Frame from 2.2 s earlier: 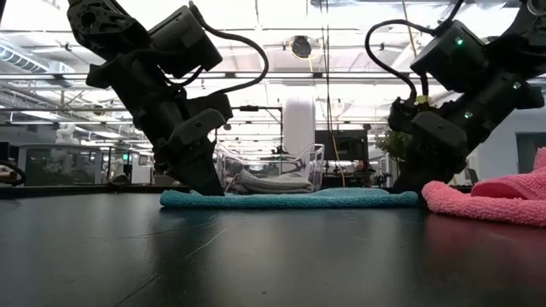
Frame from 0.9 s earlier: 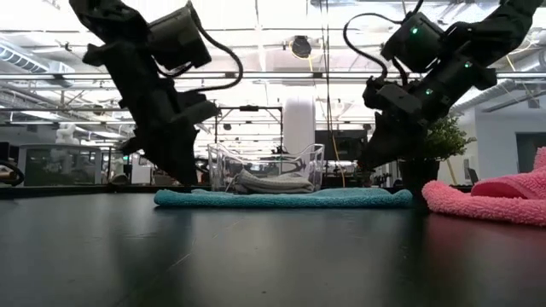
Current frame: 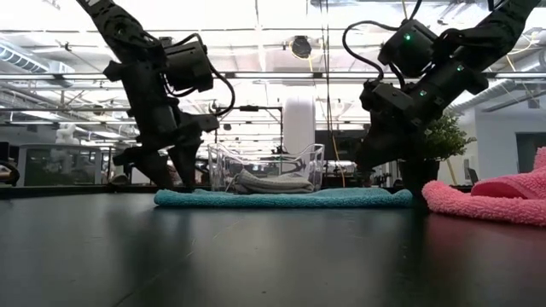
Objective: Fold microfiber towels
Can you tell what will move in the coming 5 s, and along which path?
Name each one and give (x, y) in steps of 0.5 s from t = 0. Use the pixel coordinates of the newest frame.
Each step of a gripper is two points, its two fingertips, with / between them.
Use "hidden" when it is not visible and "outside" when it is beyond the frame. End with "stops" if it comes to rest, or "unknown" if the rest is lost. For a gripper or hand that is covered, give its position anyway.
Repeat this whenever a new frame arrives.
teal microfiber towel: (283, 199) (285, 199) (283, 197) (284, 197) (285, 196) (285, 194) (285, 194) (285, 196) (285, 196) (287, 196) (312, 187)
left gripper: (170, 191)/(191, 190) (183, 193)/(204, 193) (182, 193)/(207, 192) (185, 193)/(206, 193) (190, 191)/(203, 193) (195, 189)/(203, 190) (196, 188)/(202, 188) (192, 188)/(204, 187) (194, 186)/(204, 185) (189, 195)/(195, 195) (208, 195)/(214, 194)
right gripper: (355, 167)/(361, 171) (356, 167)/(362, 171) (348, 185)/(353, 188) (345, 194)/(349, 196) (346, 194)/(350, 196) (349, 194)/(353, 195) (350, 194)/(354, 195) (350, 194)/(354, 195) (350, 194)/(354, 195) (352, 194)/(356, 195) (342, 160)/(346, 163)

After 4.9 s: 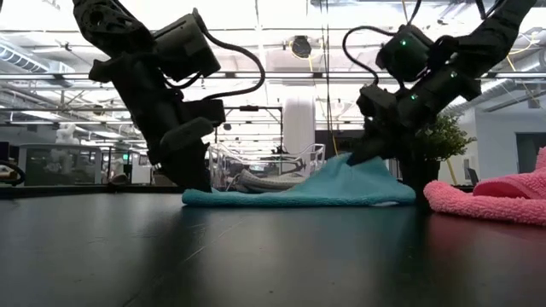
teal microfiber towel: (312, 188) (313, 183) (312, 180) (303, 182) (294, 185) (287, 188) (287, 188) (287, 188) (286, 186) (287, 182) (285, 178)
left gripper: (205, 194)/(211, 194) (221, 198)/(229, 194) (234, 201)/(244, 194) (236, 201)/(247, 194) (238, 201)/(250, 194) stops
right gripper: (346, 162)/(351, 165) (324, 150)/(329, 153) (305, 139)/(311, 143) (304, 137)/(311, 144) (303, 135)/(310, 145) (303, 138)/(311, 150) (307, 162)/(316, 173) (298, 173)/(312, 182) (298, 165)/(304, 169) (290, 145)/(294, 148) (276, 124)/(280, 126)

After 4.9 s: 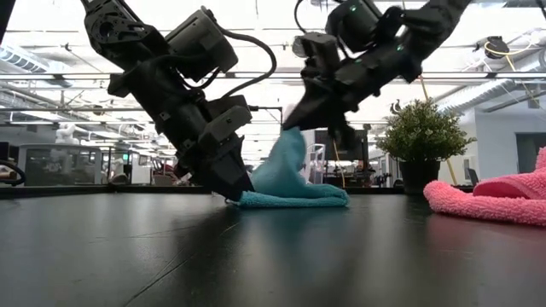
teal microfiber towel: (288, 179) (275, 174) (256, 177) (232, 185) (217, 190) stops
left gripper: (239, 201)/(253, 194) (232, 201)/(245, 194) (214, 197)/(227, 191) (191, 189)/(201, 185) (178, 185)/(186, 182) (180, 185)/(194, 180) (186, 189)/(206, 179) (210, 165)/(218, 169) (213, 168)/(220, 171) (207, 177)/(224, 174) (212, 149)/(229, 136)
right gripper: (282, 127)/(286, 130) (252, 109)/(255, 113) (253, 111)/(256, 117) (275, 125)/(278, 136) (287, 132)/(290, 145) (286, 128)/(288, 141) (286, 126)/(288, 139) (289, 130)/(290, 142) (289, 130)/(291, 143) (290, 130)/(293, 144) (272, 125)/(275, 134)

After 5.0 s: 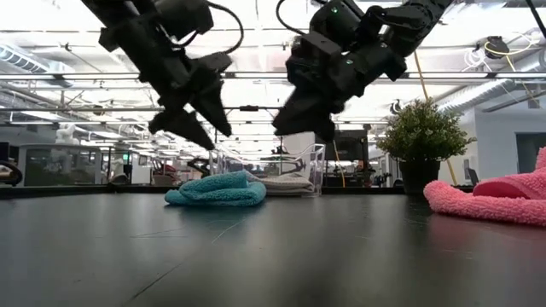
teal microfiber towel: (217, 189) (226, 190) (235, 192) (244, 193) (244, 193) (243, 193) (243, 193) (245, 192) (247, 192) (248, 189) (248, 179)
left gripper: (212, 149)/(229, 136) (216, 163)/(238, 151) (220, 176)/(247, 166) (224, 189)/(256, 182) (224, 189)/(255, 182) (224, 189)/(255, 182) (225, 188)/(255, 180) (231, 182)/(257, 170) (237, 177)/(259, 160) (243, 153)/(262, 128) (252, 131)/(275, 100)
right gripper: (272, 125)/(275, 134) (275, 145)/(278, 153) (278, 165)/(282, 173) (281, 185)/(286, 192) (278, 164)/(282, 173) (275, 144)/(278, 153) (273, 131)/(276, 141) (275, 148)/(278, 156) (277, 165)/(280, 170) (271, 165)/(274, 168) (251, 138)/(255, 142)

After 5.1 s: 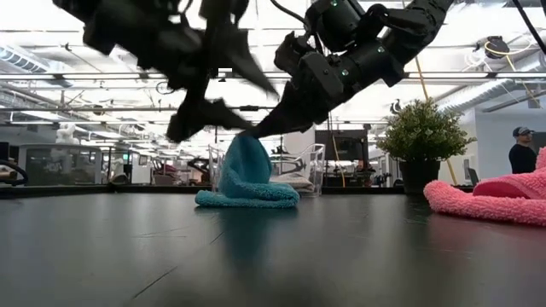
left gripper: (253, 128)/(278, 96) (251, 177)/(276, 145) (249, 158)/(272, 132) (248, 139)/(267, 119) (248, 127)/(264, 113) (248, 121)/(262, 110) (249, 114)/(260, 108) (254, 123)/(262, 120) (246, 141)/(251, 138) (241, 141)/(246, 138) (201, 144)/(206, 142)
right gripper: (247, 133)/(251, 136) (258, 132)/(262, 136) (260, 133)/(264, 137) (263, 134)/(267, 138) (263, 134)/(267, 138) (262, 132)/(265, 137) (260, 131)/(264, 135) (260, 125)/(263, 129) (279, 87)/(282, 90) (275, 145)/(278, 148) (280, 188)/(285, 193)

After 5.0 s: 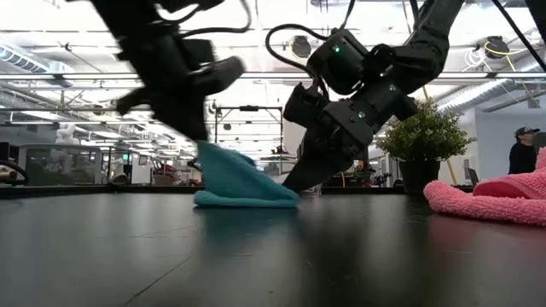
teal microfiber towel: (238, 182) (222, 182) (205, 182) (192, 185) (185, 191) (186, 196) (221, 196) (234, 196) stops
left gripper: (201, 144)/(206, 142) (175, 148)/(181, 147) (149, 153)/(156, 151) (135, 154)/(142, 153) (139, 153)/(144, 151) (144, 151)/(148, 150) (156, 154)/(161, 152) (171, 168)/(182, 169) (172, 182)/(193, 181) (173, 180)/(195, 175) (167, 186)/(191, 180)
right gripper: (280, 188)/(285, 193) (261, 187)/(266, 192) (242, 186)/(248, 192) (233, 179)/(238, 185) (239, 162)/(243, 167) (249, 153)/(253, 157) (276, 178)/(281, 181) (281, 133)/(286, 137) (289, 111)/(293, 115) (294, 109)/(299, 113) (293, 108)/(297, 112)

